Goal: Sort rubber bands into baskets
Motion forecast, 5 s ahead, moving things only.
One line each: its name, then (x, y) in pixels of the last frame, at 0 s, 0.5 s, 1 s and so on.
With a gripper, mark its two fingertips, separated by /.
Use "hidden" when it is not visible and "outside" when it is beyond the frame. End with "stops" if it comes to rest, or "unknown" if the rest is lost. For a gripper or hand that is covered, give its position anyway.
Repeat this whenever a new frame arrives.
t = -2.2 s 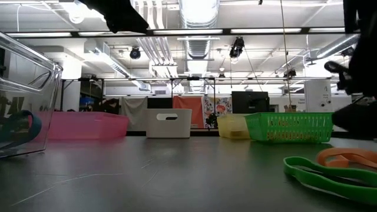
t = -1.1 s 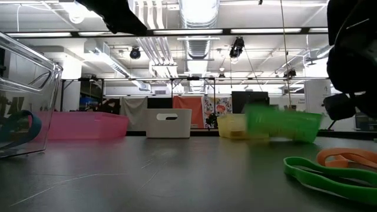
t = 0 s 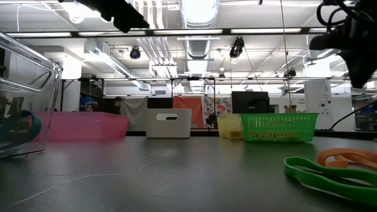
green plastic basket: (279, 127) (279, 127) (279, 127) (278, 127) (270, 127) (265, 127) stops
left gripper: (146, 28)/(149, 25) (140, 14)/(144, 11) (133, 7)/(137, 4) (131, 8)/(135, 5) (130, 12)/(133, 9) stops
right gripper: (356, 88)/(361, 88) (332, 105)/(337, 105) (299, 118)/(304, 118) (302, 106)/(306, 106) (308, 118)/(312, 117) (356, 100)/(361, 98) (373, 109)/(376, 106) (376, 125)/(376, 122) (376, 136)/(376, 134) (376, 150)/(376, 148) (376, 139)/(376, 138)

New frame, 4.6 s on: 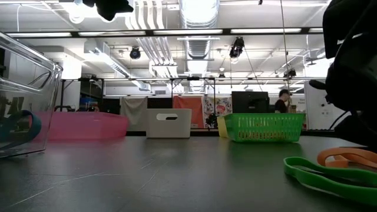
right gripper: (376, 153)/(376, 151) (376, 135)/(376, 134) (376, 128)/(376, 126) (376, 142)/(376, 140) (376, 151)/(376, 150) (376, 151)/(376, 150) (376, 152)/(376, 150) (376, 152)/(376, 150) (376, 152)/(376, 151) (369, 147)/(372, 146) (360, 135)/(366, 133)

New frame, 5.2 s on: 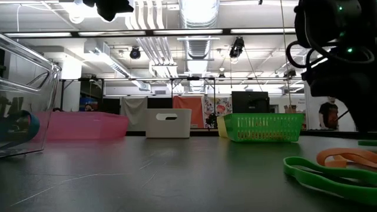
green rubber band: (371, 143) (371, 143) (371, 143) (371, 143) (371, 143) hidden (302, 79) (229, 71) hidden hidden hidden
right gripper: (362, 134)/(368, 133) (343, 114)/(348, 113) (325, 94)/(328, 93) (327, 97)/(332, 96) (360, 135)/(369, 134) (365, 149)/(373, 149) (310, 96)/(314, 96) (224, 67)/(227, 68) (183, 69)/(187, 70) (173, 84)/(181, 86) (178, 98)/(189, 99)

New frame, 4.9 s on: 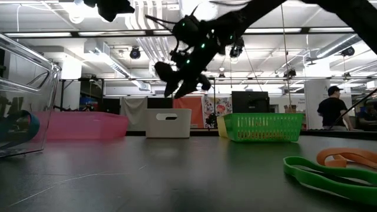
orange rubber band: (349, 159) (349, 159) (349, 159) (348, 159) (347, 159) (306, 135) (255, 104) hidden hidden hidden hidden
left gripper: (131, 12)/(135, 9) (145, 11)/(149, 8) (158, 10)/(163, 7) (164, 8)/(169, 5) (164, 6)/(170, 3) (164, 5)/(169, 2) (164, 5)/(169, 2) (169, 6)/(176, 3) (175, 6)/(183, 4) (189, 14)/(200, 12) (254, 57)/(275, 51)
right gripper: (165, 97)/(176, 98) (229, 104)/(245, 104) (293, 111)/(315, 110) (325, 131)/(346, 130) (336, 159)/(352, 159) (298, 137)/(309, 138) (248, 103)/(253, 104) (253, 80)/(257, 82) (258, 57)/(261, 60) (267, 31)/(270, 35) (308, 10)/(312, 13)

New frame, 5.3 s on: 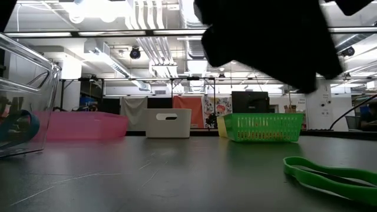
green rubber band: (335, 178) (335, 178) (327, 175) (188, 99) (177, 89) (170, 90) (171, 110) hidden hidden hidden hidden
left gripper: (307, 92)/(334, 77) (287, 149)/(315, 154) (283, 170)/(289, 169) (202, 82)/(207, 80) (184, 75)/(187, 73) (172, 81)/(175, 79) (171, 104)/(174, 103) (161, 102)/(171, 105) (183, 85)/(187, 84) (165, 68)/(169, 67) (146, 52)/(151, 49)
right gripper: (345, 13)/(350, 15) (351, 3)/(358, 1) outside (351, 3)/(355, 1) (320, 11)/(323, 13) (298, 15)/(301, 20) (290, 14)/(293, 18) (292, 11)/(290, 22) (366, 78)/(376, 77) outside outside

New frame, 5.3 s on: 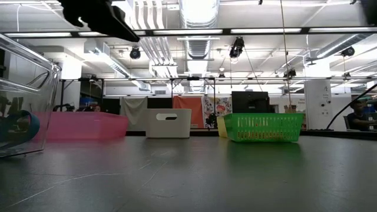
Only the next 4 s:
left gripper: (135, 42)/(140, 39) (132, 37)/(136, 33) (128, 32)/(132, 28) (127, 29)/(131, 26) (120, 26)/(125, 22) (82, 14)/(88, 9) (70, 13)/(77, 6) (81, 30)/(87, 23) (84, 45)/(89, 39)
right gripper: outside outside (174, 95)/(177, 98) (173, 95)/(179, 97) (169, 64)/(176, 69) (207, 23)/(208, 31) (265, 9)/(267, 8) (303, 4)/(310, 1) outside

